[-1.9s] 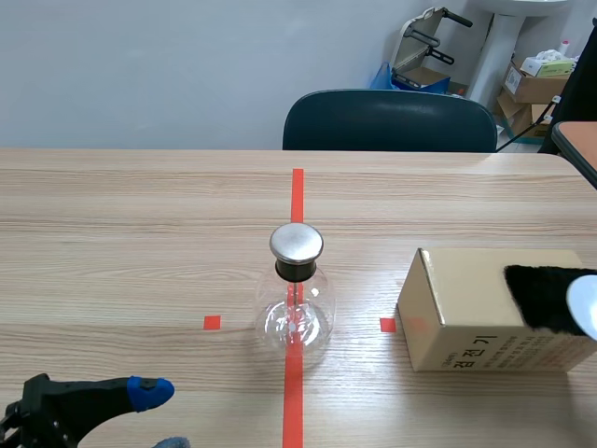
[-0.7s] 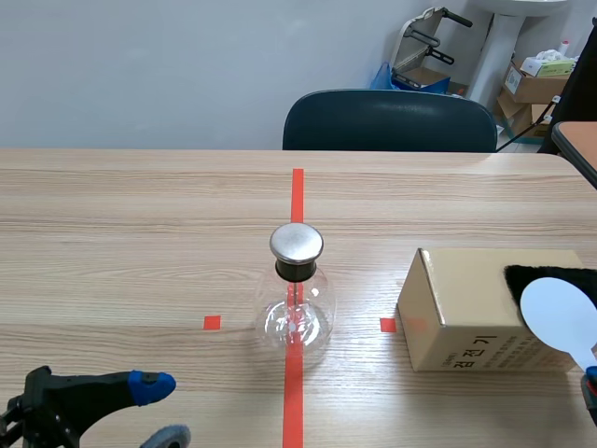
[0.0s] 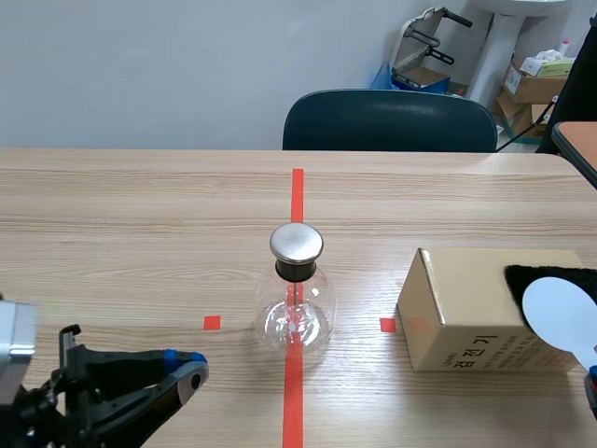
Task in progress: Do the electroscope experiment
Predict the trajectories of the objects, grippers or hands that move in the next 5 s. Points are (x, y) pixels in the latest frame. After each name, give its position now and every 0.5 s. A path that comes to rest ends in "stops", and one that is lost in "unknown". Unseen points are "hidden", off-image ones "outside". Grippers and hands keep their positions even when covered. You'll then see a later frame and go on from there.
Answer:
white plastic paddle: (565, 320) (572, 312) (580, 236) (529, 149) (457, 131) (431, 172) (409, 207) (405, 214) stops
robot's left gripper: (197, 369) (238, 321) (242, 309) (222, 320) (233, 317) (241, 317) stops
robot's right gripper: outside outside outside (558, 190) (481, 165) (440, 220) (425, 251) stops

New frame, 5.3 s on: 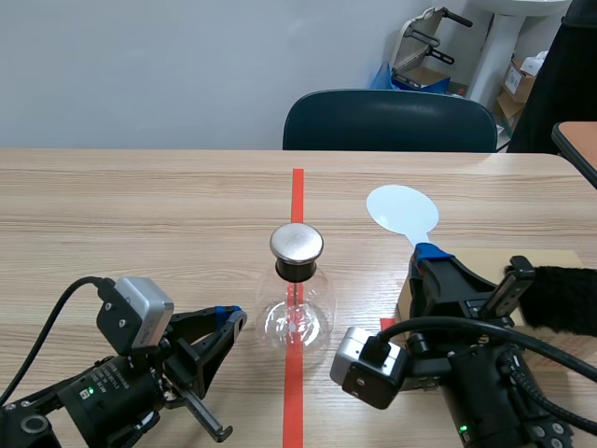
white plastic paddle: (405, 214) (405, 214) (405, 214) (405, 214) (405, 214) (398, 215) (364, 219) (302, 239) (297, 240) (393, 215) (429, 214)
robot's right gripper: (422, 251) (422, 251) (422, 251) (422, 251) (422, 251) (422, 251) (392, 256) (333, 280) (339, 276) (415, 252) (455, 251)

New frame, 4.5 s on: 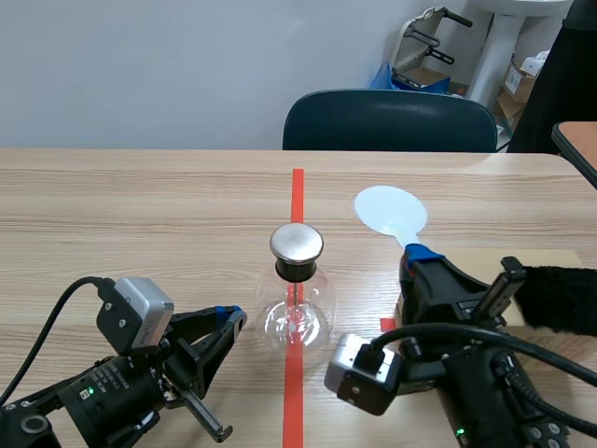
white plastic paddle: (393, 215) (429, 214) (382, 220) (327, 228) (315, 231) (348, 224) (415, 214) (438, 214) stops
robot's right gripper: (415, 252) (455, 251) (398, 255) (356, 268) (350, 270) (372, 262) (441, 250) (450, 250) stops

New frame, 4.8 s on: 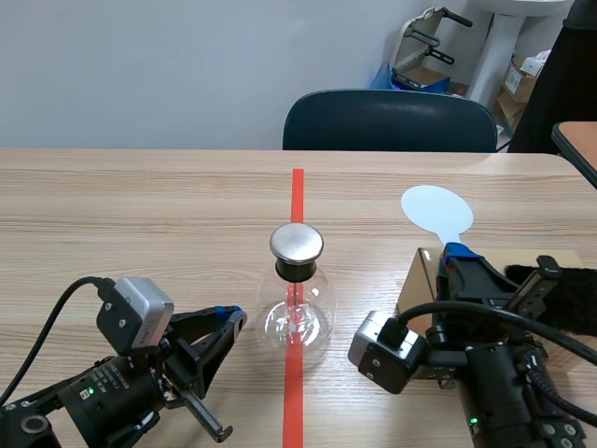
white plastic paddle: (438, 214) (438, 214) (438, 214) (438, 214) (421, 214) (375, 218) (329, 228) stops
robot's right gripper: (450, 250) (450, 250) (450, 250) (450, 250) (447, 250) (397, 255) (361, 266) stops

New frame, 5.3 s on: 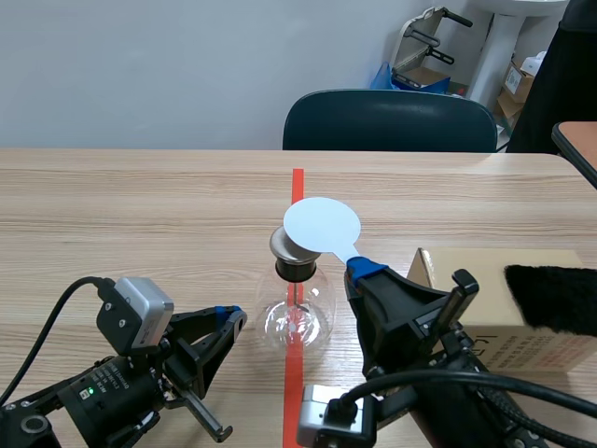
white plastic paddle: (326, 229) (326, 229) (326, 229) (326, 229) (326, 229) (326, 229) (326, 229) (326, 229) (357, 223) (426, 213) (458, 215)
robot's right gripper: (358, 267) (358, 267) (358, 267) (358, 267) (358, 267) (358, 267) (358, 267) (358, 267) (365, 264) (452, 250) (464, 251)

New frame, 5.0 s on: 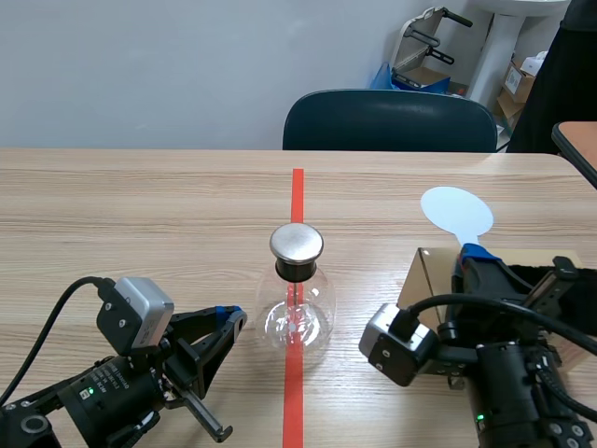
white plastic paddle: (458, 215) (362, 219) (304, 237) (372, 225) (440, 214) (422, 213) (343, 226) (324, 230) (406, 216) (455, 215) (456, 215)
robot's right gripper: (464, 251) (386, 257) (342, 275) (377, 260) (454, 250) (448, 250) (368, 263) (346, 273) (434, 250) (466, 251) (465, 251)

